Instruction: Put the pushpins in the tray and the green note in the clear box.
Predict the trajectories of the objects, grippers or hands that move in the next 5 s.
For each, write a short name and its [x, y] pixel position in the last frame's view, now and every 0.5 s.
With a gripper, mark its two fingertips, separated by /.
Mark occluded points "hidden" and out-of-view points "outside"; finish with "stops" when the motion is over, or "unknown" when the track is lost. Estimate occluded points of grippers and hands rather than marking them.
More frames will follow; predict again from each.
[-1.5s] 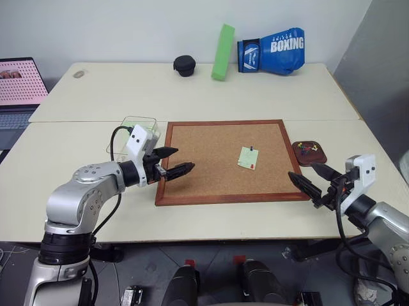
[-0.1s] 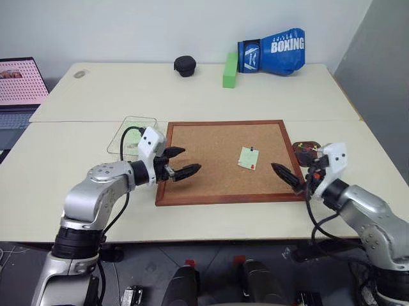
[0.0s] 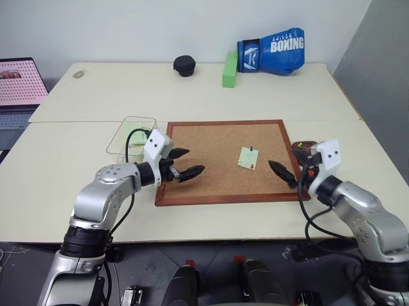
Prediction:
left gripper: [204, 167]/[189, 150] [211, 163]/[202, 154] [218, 159]/[215, 158] [221, 164]/[218, 163] [222, 168]/[219, 166] stops
right gripper: [268, 161]/[291, 150] [257, 155]/[279, 144] [246, 149]/[267, 138] [244, 149]/[261, 142] [242, 149]/[255, 145] [247, 144]/[256, 141] [252, 138]/[257, 136] [263, 139]/[266, 137] [294, 147]/[297, 146] [305, 150]/[309, 149] [298, 150]/[314, 146]

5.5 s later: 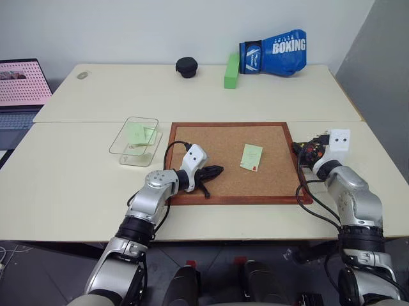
red pushpin: [254, 168] [254, 168] [254, 168] hidden hidden hidden hidden hidden hidden hidden [309, 152]
right gripper: [292, 143]/[314, 138] [247, 173]/[264, 159] [238, 173]/[254, 161] [244, 168]/[251, 163] [250, 166]/[252, 163] [252, 157]/[254, 155] [292, 153]/[295, 151] [302, 152]/[311, 149] [284, 153]/[302, 147] [249, 160]/[264, 151] [230, 164]/[240, 156]

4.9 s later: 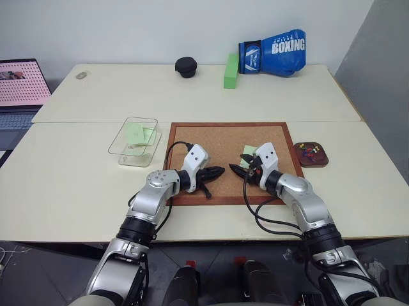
green paper note: [251, 158] [251, 158] [255, 148] [258, 147] [259, 155] [242, 157] [240, 160] [241, 158] [240, 157] [239, 156] [237, 157]
left gripper: [225, 170]/[222, 168] [224, 170]/[222, 168] [224, 170]/[222, 168] [228, 161]/[225, 160] [235, 152]/[231, 156] [251, 162]/[246, 167] [250, 161]/[245, 166] [251, 159]/[246, 163] [247, 159]/[244, 161] [245, 158]/[244, 160] [243, 158]/[242, 159]
right gripper: [229, 164]/[240, 155] [235, 162]/[239, 159] [238, 152]/[240, 150] [241, 152]/[242, 150] [243, 168]/[244, 165] [228, 173]/[229, 171] [226, 172]/[227, 169] [227, 171]/[228, 168] [225, 172]/[227, 169] stops

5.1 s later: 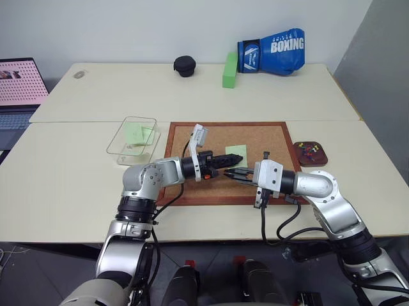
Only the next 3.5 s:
green paper note: [236, 157] [231, 167] [242, 153] [259, 162] [262, 161] [216, 151] [160, 138] [139, 131]
left gripper: [243, 157]/[242, 159] [236, 165]/[235, 166] [249, 150]/[248, 149] [268, 159]/[267, 158] [270, 158]/[269, 157] [220, 148]/[217, 147] [157, 135]/[153, 135] [135, 128]/[120, 129]
right gripper: [224, 174]/[224, 170] [224, 160]/[225, 156] [283, 132]/[286, 129] [300, 150]/[304, 148] [300, 150]/[313, 146] [275, 147]/[293, 137] [246, 143]/[266, 126] [235, 142]/[255, 123]

